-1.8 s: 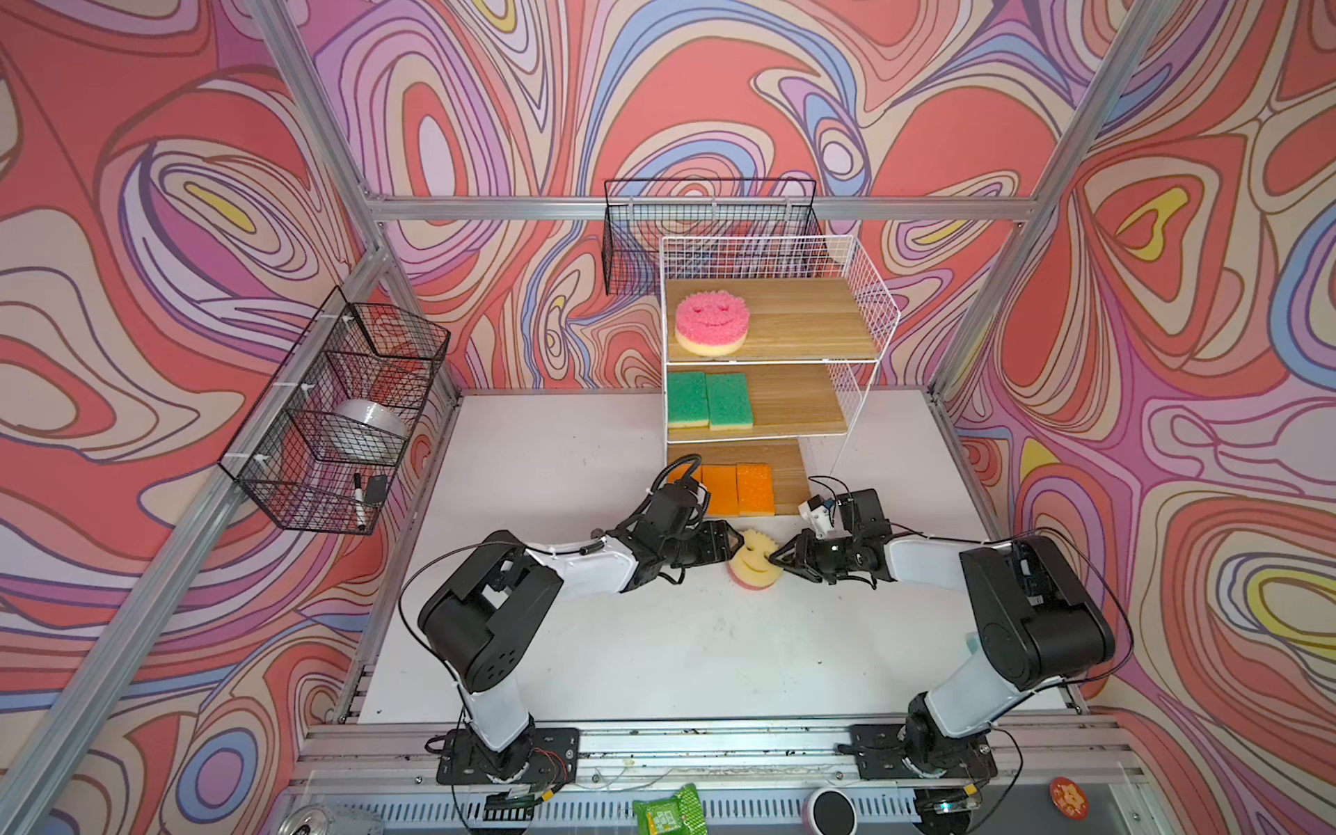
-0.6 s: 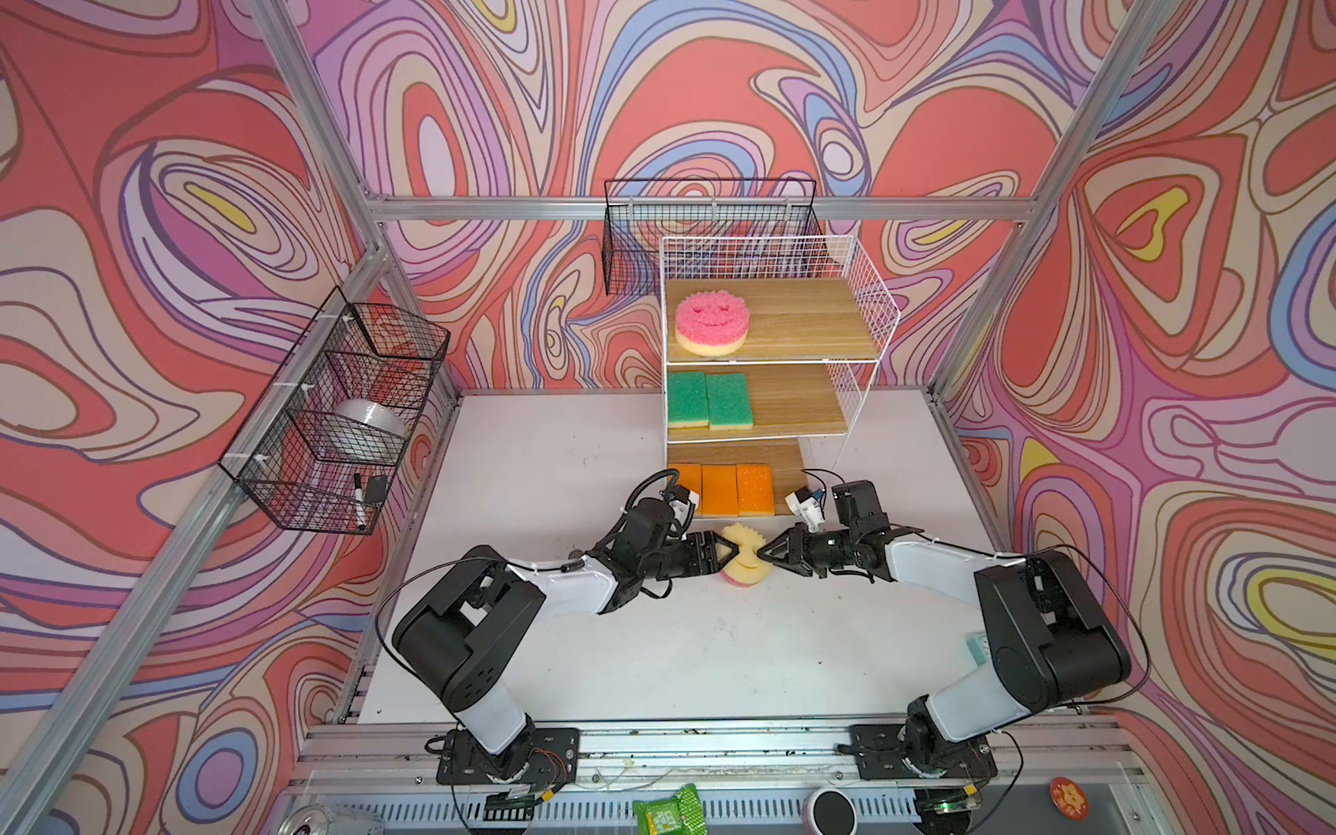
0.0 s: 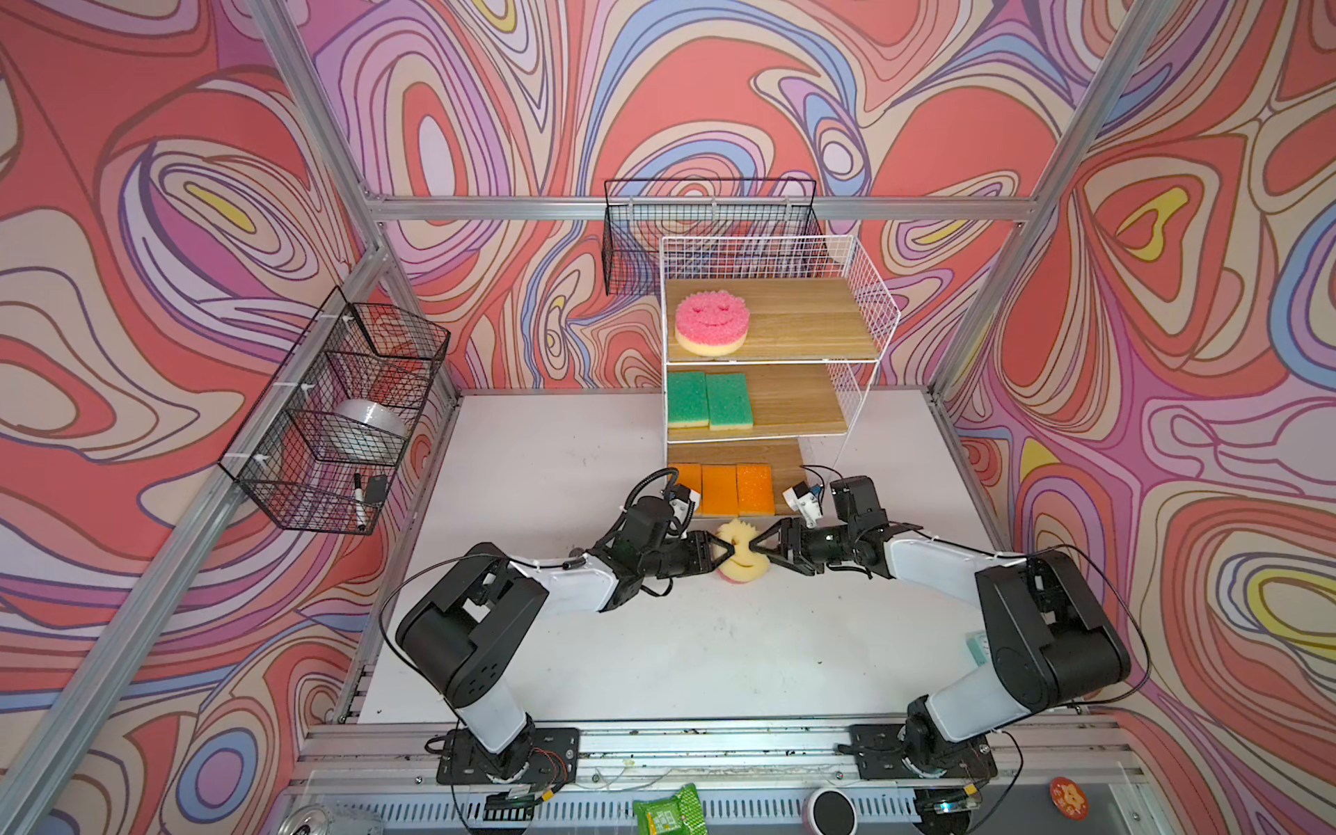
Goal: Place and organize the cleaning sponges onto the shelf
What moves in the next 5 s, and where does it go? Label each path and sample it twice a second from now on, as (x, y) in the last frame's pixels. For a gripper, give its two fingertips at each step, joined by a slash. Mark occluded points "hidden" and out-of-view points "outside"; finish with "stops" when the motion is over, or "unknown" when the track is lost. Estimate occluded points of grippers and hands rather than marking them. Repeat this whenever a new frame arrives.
round pink and yellow smiley sponge: (741, 551) (701, 549) (681, 541) (697, 551) hidden (697, 578) (708, 592) stops
robot's left gripper: (724, 554)/(734, 552) (681, 546)/(696, 549) (662, 537)/(678, 543) (674, 545)/(690, 552) (685, 568)/(700, 581) (693, 563)/(707, 588) (711, 580)/(744, 625) (661, 547)/(714, 572) (612, 579)/(662, 583) stops
robot's right gripper: (750, 546)/(764, 557) (754, 536)/(773, 548) (750, 529)/(760, 542) (754, 520)/(769, 532) (778, 518)/(810, 535) (813, 520)/(841, 548) (821, 522)/(850, 551) (777, 543)/(810, 551) (725, 580)/(755, 575) (721, 590)/(749, 585) (724, 592)/(743, 587)

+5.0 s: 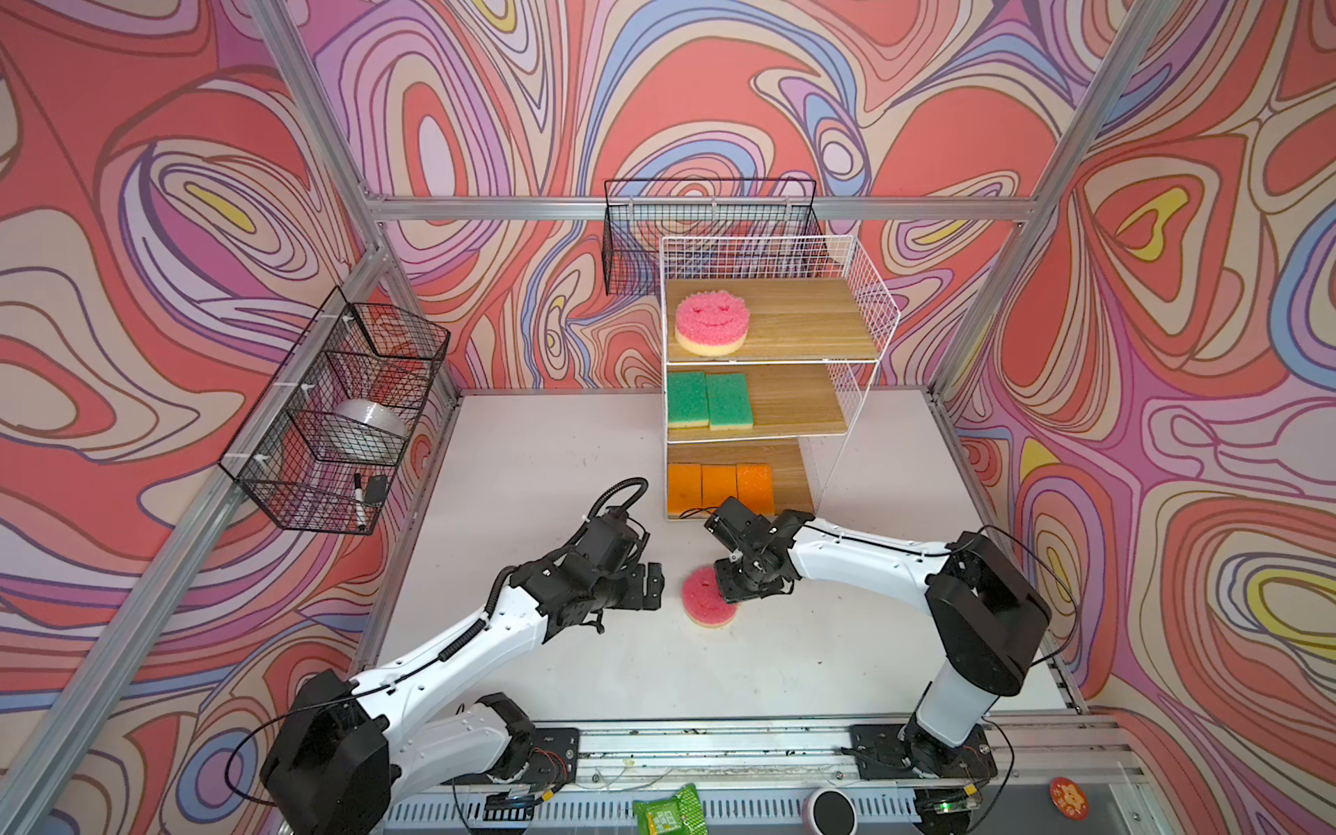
round pink and yellow smiley sponge: (710, 597) (718, 567) (742, 474) (786, 370) (812, 309) (786, 304) (781, 303) stops
robot's right gripper: (725, 591)/(742, 588) (731, 567)/(743, 565) (771, 479)/(782, 478) (829, 370)/(839, 371) (840, 316)/(849, 319) (808, 312)/(818, 315) (819, 308)/(831, 312) (812, 305)/(854, 316) (765, 305)/(817, 310) (717, 297)/(775, 289) (738, 303)/(799, 296)

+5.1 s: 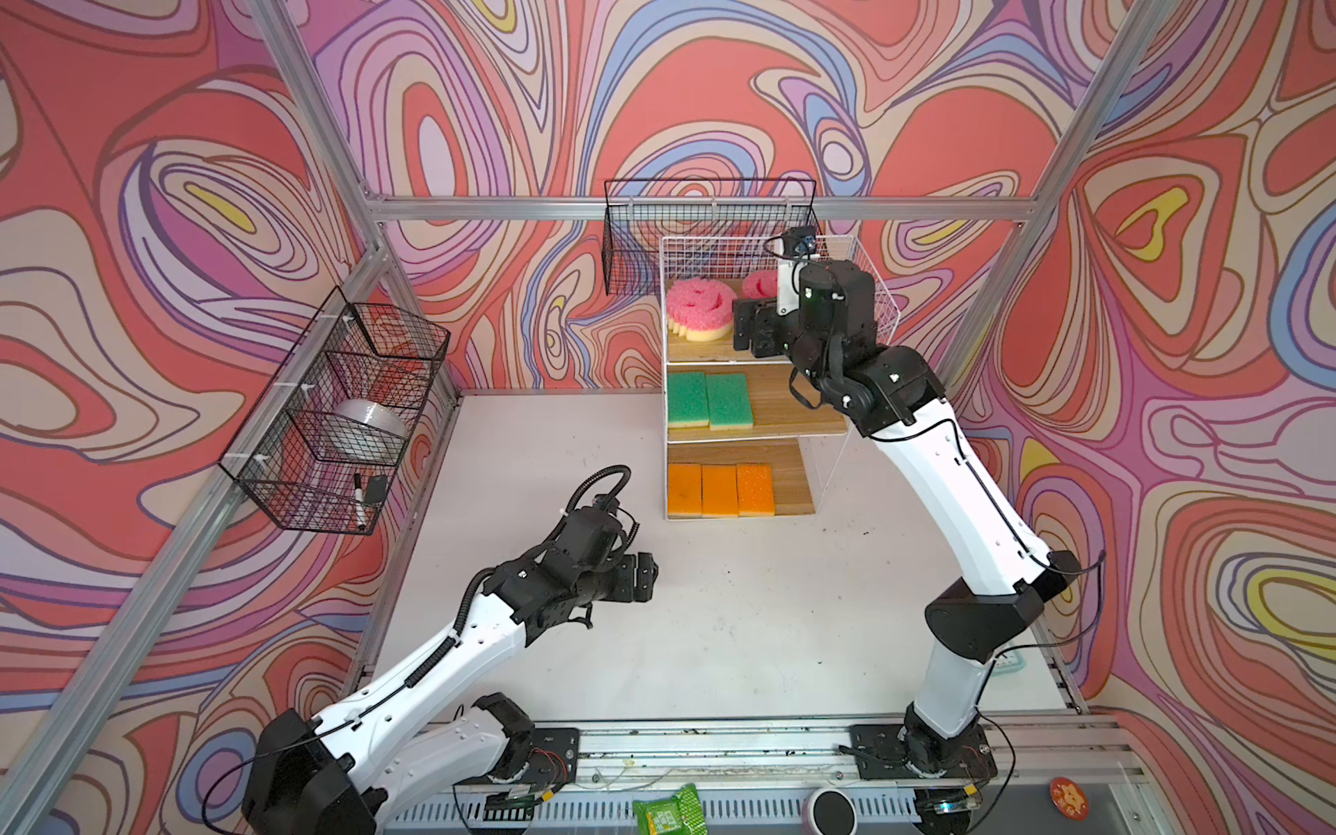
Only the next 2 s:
robot's left gripper: (610, 567)/(656, 570) (589, 523)/(646, 524) (510, 517)/(572, 508) (496, 541)/(550, 535) (511, 507)/(562, 503)
robot's right gripper: (736, 303)/(796, 295) (795, 323)/(856, 317) (893, 484)/(955, 501) (889, 521)/(942, 540) (863, 499)/(913, 511)

